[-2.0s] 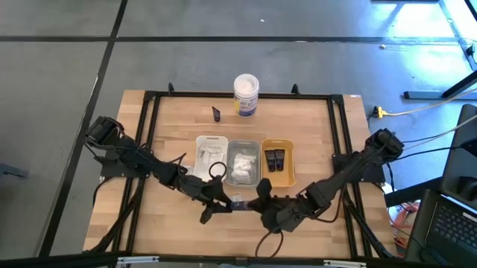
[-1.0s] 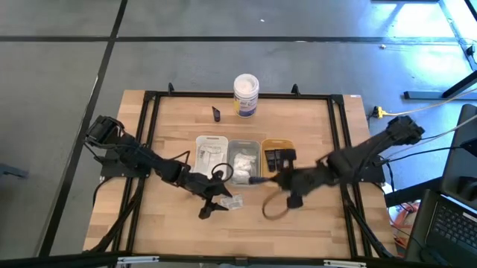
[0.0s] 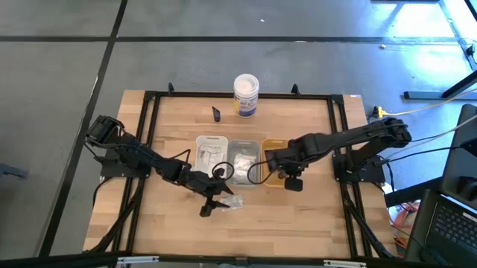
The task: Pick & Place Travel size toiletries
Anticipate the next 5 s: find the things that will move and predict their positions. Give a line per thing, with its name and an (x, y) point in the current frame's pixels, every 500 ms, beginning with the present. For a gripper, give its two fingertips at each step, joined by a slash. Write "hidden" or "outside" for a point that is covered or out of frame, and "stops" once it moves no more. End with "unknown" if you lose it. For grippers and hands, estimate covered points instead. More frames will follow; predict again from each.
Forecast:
dark toiletry tube: (216, 114) (216, 114) (216, 114) (216, 114) (216, 114) (216, 114) (216, 114) (216, 114) (214, 116) (211, 118) (207, 119)
robot's left gripper: (233, 195)/(230, 207) (238, 171)/(239, 183) (223, 144)/(226, 157) (212, 121)/(215, 132) (207, 104)/(210, 115) (213, 103)/(214, 113) (216, 106)/(217, 116) (215, 110)/(216, 117) (216, 112)/(216, 114) (213, 108)/(213, 108) (205, 114)/(205, 114)
robot's right gripper: (289, 171)/(289, 171) (288, 172)/(288, 171) (278, 170)/(279, 160) (273, 149)/(275, 141) (271, 136)/(272, 127) (270, 129)/(271, 121) (270, 126)/(271, 117) (270, 125)/(271, 118) (270, 125)/(271, 118) (269, 128)/(269, 124) (262, 132)/(263, 129)

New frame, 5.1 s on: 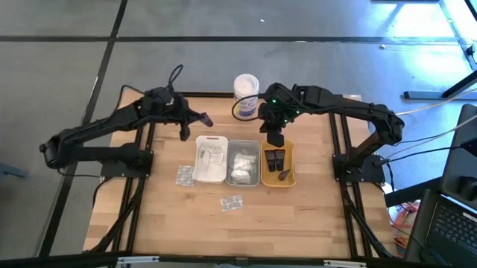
dark toiletry tube: (206, 120) (210, 145) (212, 159) (215, 162) (223, 156) (230, 150) (231, 147) (232, 145) (237, 142) (248, 144) (261, 150)
robot's left gripper: (204, 116)/(204, 116) (208, 141)/(208, 142) (212, 156)/(212, 156) (215, 159)/(215, 159) (220, 156)/(220, 157) (225, 147)/(225, 147) (226, 143)/(226, 144) (227, 142)/(227, 142) (227, 142)/(227, 146) (219, 131)/(220, 142) (219, 132)/(220, 141)
robot's right gripper: (261, 132)/(261, 130) (258, 143)/(257, 142) (249, 148)/(249, 146) (248, 149)/(248, 145) (239, 154)/(238, 146) (229, 148)/(229, 137) (225, 147)/(225, 137) (223, 143)/(223, 139) (226, 142)/(226, 141) (255, 136)/(255, 136) (267, 139)/(267, 139)

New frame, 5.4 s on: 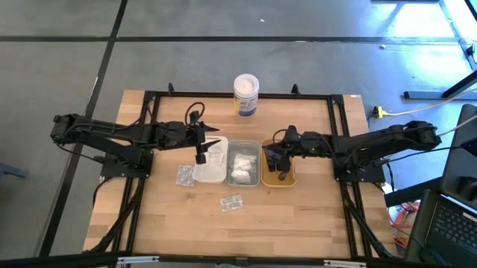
dark toiletry tube: (271, 155) (273, 159) (273, 161) (272, 163) stops
white printed sachet: (186, 176) (186, 176) (186, 176) (186, 176) (186, 176) (186, 176) (186, 176) (184, 178) (179, 195) (178, 203) hidden
robot's left gripper: (219, 130)/(221, 140) (222, 126)/(224, 136) (220, 128)/(222, 137) (211, 146)/(211, 154) (194, 168)/(195, 174) (184, 169)/(186, 174) (183, 171)/(186, 176) (177, 172)/(179, 177) (171, 187)/(171, 193) (179, 192)/(178, 199) (192, 206)/(191, 212)
robot's right gripper: (267, 146)/(267, 146) (272, 155)/(272, 155) (273, 155)/(274, 152) (268, 155)/(269, 148) (265, 154)/(266, 148) (266, 154)/(267, 149) (266, 155)/(267, 148) (266, 154)/(267, 149) (263, 153)/(263, 149) (261, 158)/(260, 154) (261, 160)/(261, 156)

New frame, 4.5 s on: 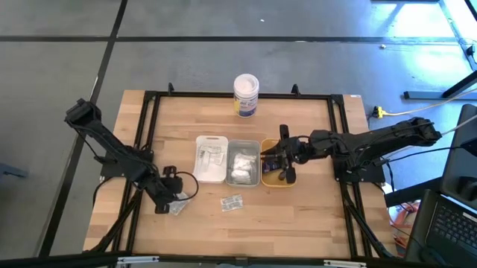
white printed sachet: (178, 203) hidden (178, 203) (178, 203) hidden hidden (172, 199) (171, 198) (169, 197) hidden hidden
robot's left gripper: (179, 192)/(178, 199) (192, 206)/(191, 212) (186, 216)/(187, 219) (182, 206)/(185, 212) (186, 200)/(190, 206) (183, 203)/(186, 208) (178, 197)/(181, 202) (180, 196)/(181, 197) (177, 197)/(177, 197) (181, 190)/(181, 190) (190, 169)/(190, 169)

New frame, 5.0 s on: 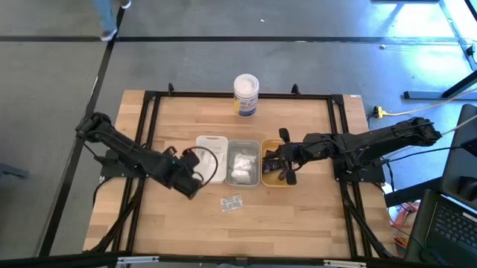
white printed sachet: (232, 203) (232, 203) (232, 203) (232, 203) (232, 203) (232, 203) (232, 203) (232, 203) (230, 206) (228, 211) (225, 215)
robot's left gripper: (190, 169)/(190, 169) (213, 157)/(213, 157) (215, 159)/(215, 159) (213, 163)/(212, 165) (214, 164)/(213, 170) (228, 185)/(228, 191) (236, 199)/(236, 205) (236, 202)/(235, 207) (232, 205)/(231, 210) (225, 219)/(224, 224) (226, 215)/(225, 220)

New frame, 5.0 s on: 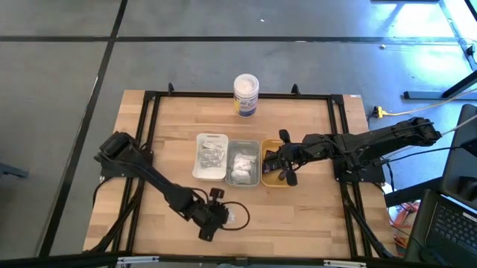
white printed sachet: (225, 215) (225, 216) (225, 216) (225, 214) (225, 214) (225, 214) (224, 214) (222, 223) stops

